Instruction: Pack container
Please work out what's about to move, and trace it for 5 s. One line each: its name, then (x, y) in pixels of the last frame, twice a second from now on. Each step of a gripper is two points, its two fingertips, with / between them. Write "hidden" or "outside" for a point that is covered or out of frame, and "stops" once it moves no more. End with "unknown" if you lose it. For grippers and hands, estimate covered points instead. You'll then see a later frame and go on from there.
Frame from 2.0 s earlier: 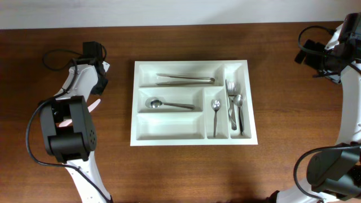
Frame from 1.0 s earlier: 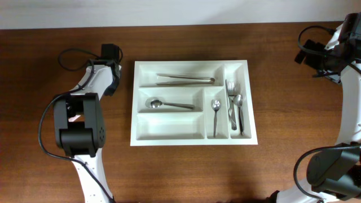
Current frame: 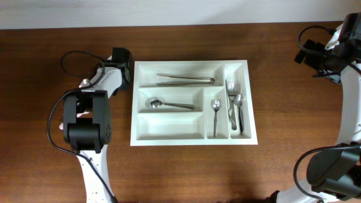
metal spoon: hidden hidden hidden (74, 92) (76, 68) (108, 70) (160, 89) (169, 96) stops
robot's left gripper: (90, 85)/(97, 88) (84, 84)/(91, 87) (85, 87)/(85, 87) (82, 87)/(82, 87) (87, 55)/(87, 55) (163, 70)/(163, 70) (192, 97)/(192, 97) (186, 94)/(189, 104) (145, 68)/(162, 92) (74, 101)/(97, 111) (69, 113)/(88, 123)

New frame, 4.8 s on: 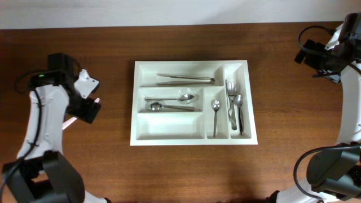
pale pink plastic knife: (80, 114) (80, 114) (80, 114) (80, 114) (88, 108) hidden hidden (173, 125) stops
robot's left gripper: (70, 107)/(94, 117) (72, 109)/(85, 121) (74, 112)/(83, 123) (78, 117)/(79, 118) (85, 111)/(86, 112) (112, 80)/(112, 82) (168, 111)/(167, 113) (169, 124)/(169, 126) (165, 106)/(169, 130) (98, 63)/(123, 77) (45, 67)/(76, 70)

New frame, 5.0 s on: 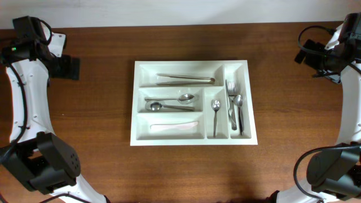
robot's left gripper: (45, 67)/(76, 70) (45, 67)/(76, 70) (45, 67)/(76, 70) (45, 67)/(76, 70) (45, 67)/(76, 70) (45, 67)/(76, 70) (45, 67)/(76, 70) (46, 62)/(78, 66) (64, 58)/(105, 71) (82, 118)/(117, 124) (93, 130)/(123, 136)
robot's right gripper: (298, 56)/(324, 70) (292, 54)/(318, 67) (267, 58)/(305, 55) (267, 120)/(303, 117) (253, 135)/(283, 133) (253, 135)/(283, 133) (252, 137)/(282, 135) (252, 139)/(281, 137) stops

